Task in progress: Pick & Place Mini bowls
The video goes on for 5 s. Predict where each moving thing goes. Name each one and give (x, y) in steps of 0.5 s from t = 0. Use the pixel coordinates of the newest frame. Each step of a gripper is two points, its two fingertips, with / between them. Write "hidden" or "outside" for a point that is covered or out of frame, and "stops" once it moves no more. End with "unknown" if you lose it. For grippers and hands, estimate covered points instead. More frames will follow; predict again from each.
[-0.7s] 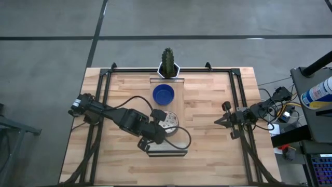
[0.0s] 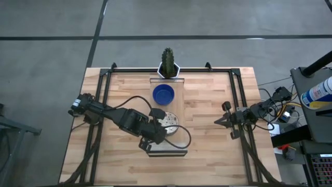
robot's left gripper: (162, 129)/(161, 131) (162, 127)/(161, 130) (165, 126)/(165, 129) (166, 127)/(165, 131) (165, 128)/(165, 131) (166, 126)/(166, 129) (162, 124)/(162, 124) (148, 128)/(148, 128) (132, 129)/(132, 129) (122, 116)/(122, 116) (120, 128)/(120, 128)

